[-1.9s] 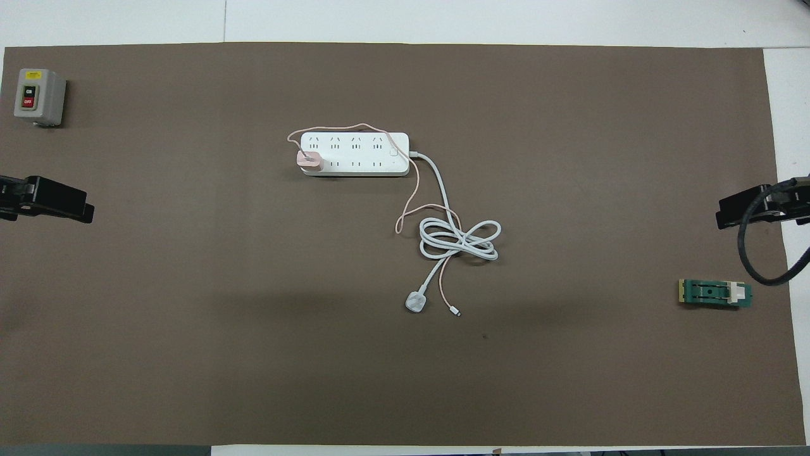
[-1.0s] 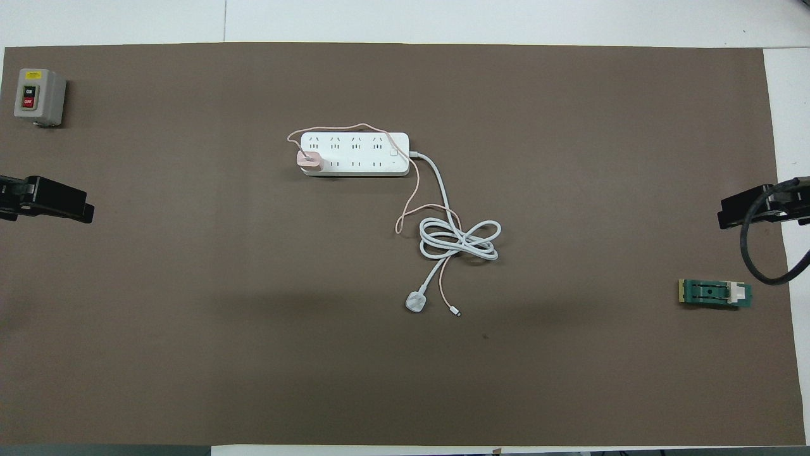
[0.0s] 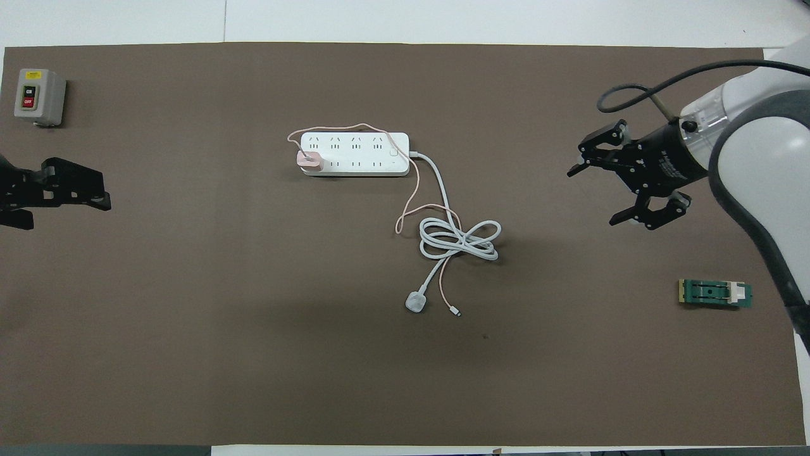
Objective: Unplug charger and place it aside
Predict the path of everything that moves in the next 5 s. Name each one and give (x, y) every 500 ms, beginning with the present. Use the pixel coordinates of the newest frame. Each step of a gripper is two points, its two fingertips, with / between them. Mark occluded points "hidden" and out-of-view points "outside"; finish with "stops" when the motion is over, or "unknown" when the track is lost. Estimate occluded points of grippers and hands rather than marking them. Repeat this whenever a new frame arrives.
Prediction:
robot's left gripper: (102, 201)/(29, 220) (164, 158)/(118, 210) (253, 123)/(236, 175) (274, 120)/(266, 167) (285, 120)/(281, 167) (309, 130)/(310, 175) (312, 142)/(312, 183) (311, 154)/(310, 169) (311, 154)/(310, 169) (304, 150)/(303, 165) (294, 149)/(291, 165)
robot's right gripper: (610, 217)/(571, 174) (537, 211)/(515, 161) (482, 201)/(470, 155) (452, 193)/(446, 149) (443, 185)/(438, 144) (429, 182)/(425, 141) (406, 173)/(404, 132) (393, 168)/(394, 127) (382, 182)/(377, 140) (388, 181)/(379, 140) (393, 175)/(385, 133)

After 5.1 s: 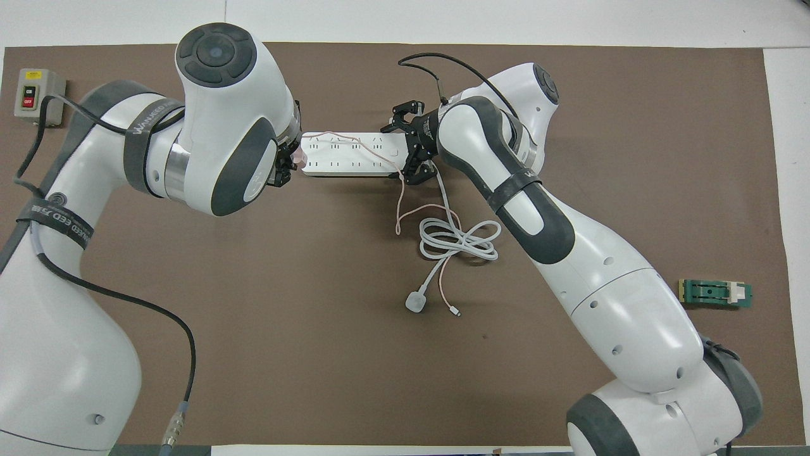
pink charger: (295, 157) (276, 157) (230, 162) (165, 178) (143, 204) (163, 242) (166, 241) (160, 233) stops
robot's left gripper: (293, 148)/(290, 165) (282, 151)/(276, 167) (239, 157)/(224, 168) (183, 182)/(164, 184) (162, 209)/(146, 207) (172, 243)/(159, 242) (148, 257)/(112, 258) (94, 236)/(51, 241) (53, 202)/outside (63, 194)/outside (93, 205)/(28, 208)
robot's right gripper: (392, 175)/(384, 133) (391, 174)/(384, 134) (391, 174)/(384, 134) (391, 174)/(383, 134) (391, 175)/(383, 134) (409, 165)/(400, 123) (448, 155)/(436, 111) (490, 158)/(466, 116) (579, 150)/(533, 123) (692, 131)/(633, 132) (768, 134)/(699, 148)

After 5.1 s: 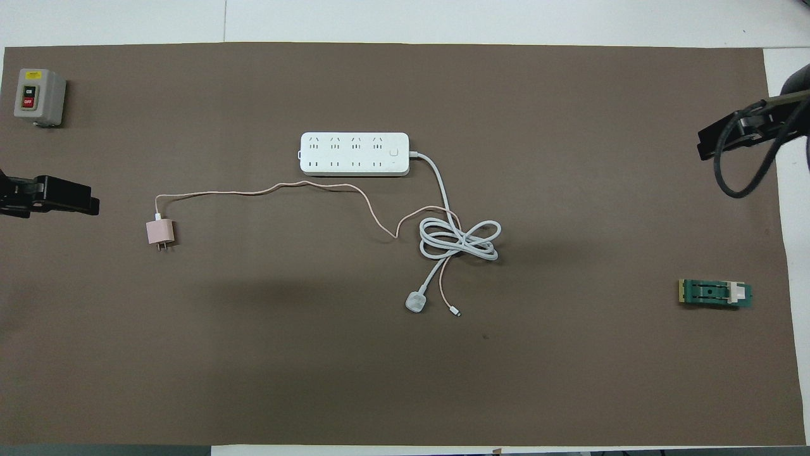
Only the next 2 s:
robot's right gripper: (776, 136)/(705, 150) (809, 176)/(736, 188) outside/(747, 184) outside/(754, 210) outside/(745, 215)

